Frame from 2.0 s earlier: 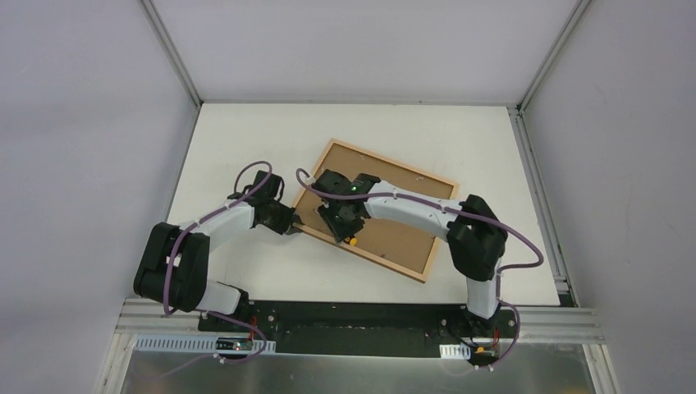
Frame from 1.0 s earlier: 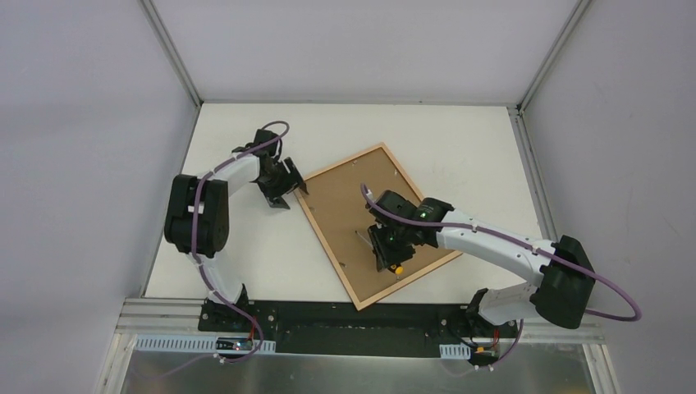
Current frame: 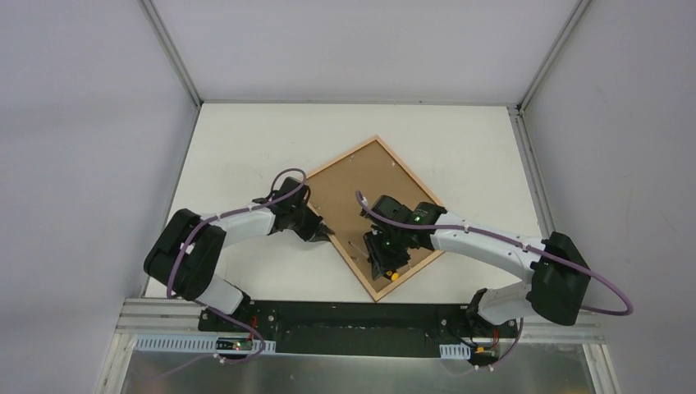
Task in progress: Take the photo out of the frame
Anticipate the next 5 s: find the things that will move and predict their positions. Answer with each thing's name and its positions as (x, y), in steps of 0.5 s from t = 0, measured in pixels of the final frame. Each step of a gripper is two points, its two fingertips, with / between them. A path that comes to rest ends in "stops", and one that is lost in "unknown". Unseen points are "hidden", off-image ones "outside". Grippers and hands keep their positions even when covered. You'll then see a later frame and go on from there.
wooden picture frame: (375, 214) (381, 198) (381, 198) (381, 198) (364, 195) (356, 191) (356, 189) (356, 188) (366, 188) (374, 188) (374, 188)
brown backing board: (375, 214) (381, 198) (381, 198) (381, 198) (364, 195) (356, 191) (356, 189) (356, 188) (366, 188) (374, 188) (374, 188)
yellow and black screwdriver: (374, 260) (382, 261) (387, 264) (387, 259) (401, 232) (407, 225) (407, 230) (406, 234) (397, 245) (388, 251) (386, 245)
robot's left gripper: (328, 234)/(329, 232) (336, 226)/(337, 224) (336, 226)/(337, 223) (336, 226)/(338, 223) (321, 216)/(323, 214) (296, 208)/(315, 198) (315, 244)/(333, 230) (330, 244)/(333, 242) (312, 220)/(314, 220) (298, 200)/(309, 204) (290, 238)/(307, 215)
robot's right gripper: (374, 277)/(382, 274) (384, 278)/(392, 275) (390, 284)/(398, 281) (390, 275)/(399, 272) (392, 236)/(401, 235) (402, 245)/(411, 244) (400, 247)/(409, 247) (400, 250)/(409, 249) (395, 267)/(404, 265) (386, 265)/(395, 262) (384, 260)/(392, 257)

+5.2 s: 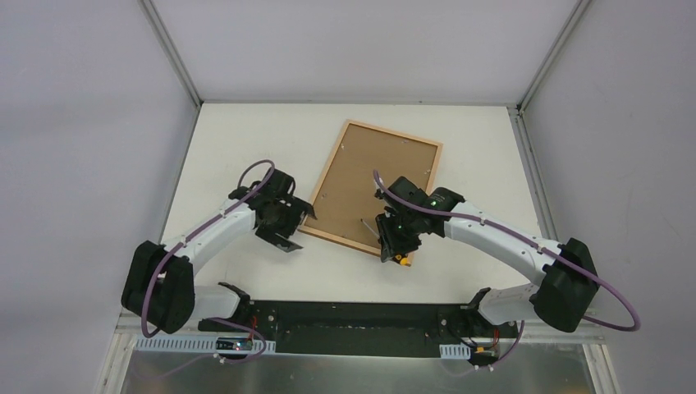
wooden picture frame: (374, 188) (374, 188) (378, 187) (388, 190) (397, 195) stops
brown backing board: (374, 188) (374, 188) (378, 187) (388, 190) (397, 195) stops
yellow and black screwdriver: (385, 243) (386, 244) (385, 247) (378, 249) (371, 244) (366, 243) (362, 239) (359, 234) (435, 211) (473, 224) (499, 238)
robot's left gripper: (301, 245)/(314, 219) (325, 247)/(332, 227) (328, 240)/(330, 235) (326, 217)/(329, 214) (325, 218)/(332, 213) (316, 214)/(324, 206) (321, 212)/(324, 209) (320, 210)/(323, 207) (309, 219)/(321, 210) (312, 217)/(329, 205) (303, 224)/(322, 216)
robot's right gripper: (383, 259)/(392, 257) (384, 261)/(393, 259) (384, 262)/(393, 259) (378, 275)/(386, 272) (369, 258)/(377, 255) (364, 260)/(372, 257) (362, 261)/(370, 258) (360, 254)/(368, 252) (415, 213)/(424, 216) (484, 230)/(490, 238) (489, 252)/(495, 259)

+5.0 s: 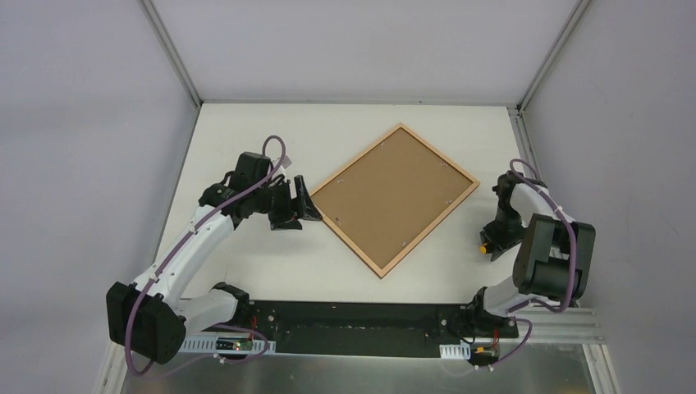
robot's left gripper: (303, 224)/(322, 217) (298, 230)/(318, 224) (297, 231)/(317, 225) (296, 234)/(317, 227) (299, 229)/(320, 222) (329, 238)/(351, 237) (364, 240)/(386, 248) (377, 235)/(403, 256) (376, 231)/(402, 255) (385, 232)/(399, 257) (387, 233)/(388, 239)
robot's right gripper: (487, 252)/(494, 259) (480, 251)/(487, 258) (473, 250)/(489, 264) (472, 243)/(495, 266) (466, 212)/(491, 236) (435, 213)/(448, 229) (434, 221)/(437, 225) stops

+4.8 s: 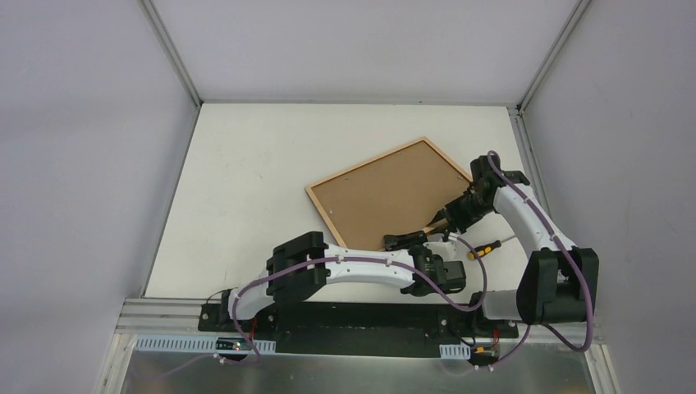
wooden picture frame: (391, 197) (391, 193) (381, 184) (359, 175) (328, 170) (298, 170) (291, 165) (285, 169) (278, 174) (287, 177) (296, 180)
brown backing board: (391, 197) (391, 193) (380, 184) (357, 177) hidden hidden hidden hidden hidden hidden hidden
mountain landscape photo: hidden hidden hidden hidden (325, 174) (298, 173) (290, 168) (285, 171) (280, 176) (288, 181) (296, 186)
robot's left gripper: (385, 233)/(389, 242) (386, 231)/(388, 238) (374, 202)/(378, 208) (356, 189)/(363, 195) (315, 163)/(323, 165) (274, 170)/(281, 169) (255, 178)/(262, 174) (236, 189)/(243, 185) (235, 203)/(243, 199) (232, 205)/(240, 201) (238, 206)/(246, 204)
robot's right gripper: (430, 227)/(432, 232) (432, 171)/(453, 197) (457, 141)/(481, 168) (453, 152)/(478, 179) (447, 162)/(472, 188) (438, 172)/(464, 197) (436, 175)/(461, 199) (433, 181)/(459, 205) (431, 183)/(457, 207) (429, 185)/(455, 208) (426, 187)/(453, 209)

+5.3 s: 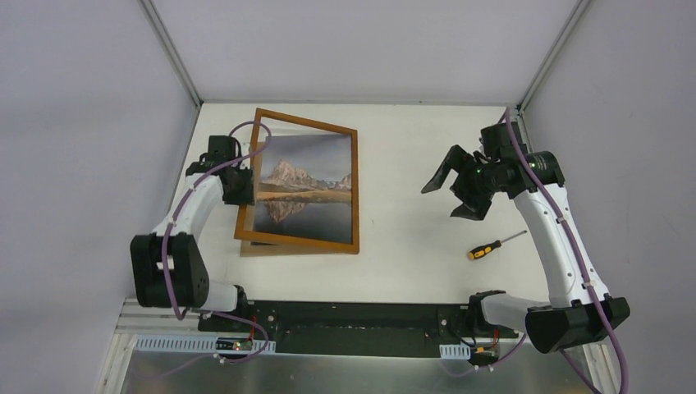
wooden picture frame: (301, 182) (305, 181) (307, 184) (305, 183) (302, 181) (299, 180) (315, 177) (333, 174) (337, 173) (338, 172) (343, 173)
mountain landscape photo: (301, 189) (307, 193) (308, 196) (306, 197) (305, 198) (303, 199) (316, 195) (331, 192) (335, 192) (336, 192) (343, 189)
robot's left gripper: (246, 201)/(253, 201) (251, 195)/(258, 195) (252, 200)/(260, 198) (252, 204)/(259, 202) (253, 200)/(266, 195) (218, 192)/(247, 177) (234, 183)/(261, 164) (216, 154)/(246, 134) (245, 191)/(264, 168) (286, 200)/(296, 188) (289, 191)/(289, 191)
robot's right gripper: (424, 191)/(452, 213) (412, 203)/(441, 221) (340, 243)/(367, 223) (306, 255)/(320, 224) (305, 238)/(308, 229) (302, 234)/(306, 224) (312, 243)/(317, 233) (325, 241)/(330, 232) stops

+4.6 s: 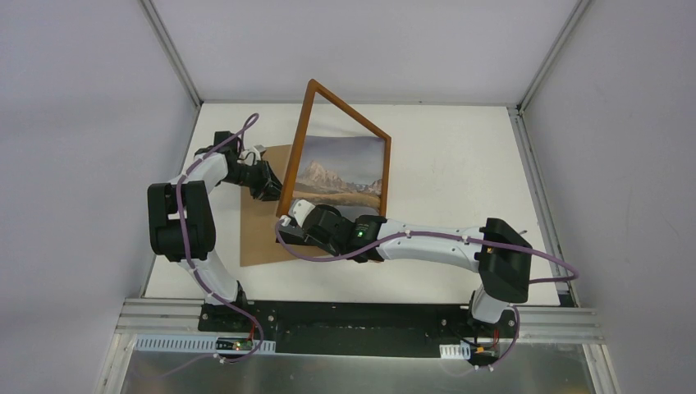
wooden picture frame: (338, 172) (344, 173) (351, 172) (358, 171) (376, 171) (407, 170) (417, 170) (421, 169) stops
mountain landscape photo: (336, 192) (345, 188) (351, 187) (357, 185) (373, 185) (401, 186) (407, 189) (408, 192) stops
robot's left gripper: (291, 195)/(292, 194) (284, 191)/(284, 191) (274, 197)/(275, 197) (259, 198)/(260, 198) (251, 206)/(252, 206) (242, 210)/(243, 209) (232, 213)/(255, 202) (301, 202)/(321, 187) (360, 231)/(372, 207) (381, 241)/(389, 218) (382, 225)/(384, 221)
robot's right gripper: (328, 240)/(333, 231) (328, 240)/(332, 231) (341, 238)/(345, 229) (347, 234)/(352, 226) (357, 232)/(362, 223) (385, 229)/(390, 222) (391, 229)/(397, 222) (395, 226)/(401, 219) (394, 225)/(401, 218) (396, 226)/(402, 219) (400, 229)/(406, 223)

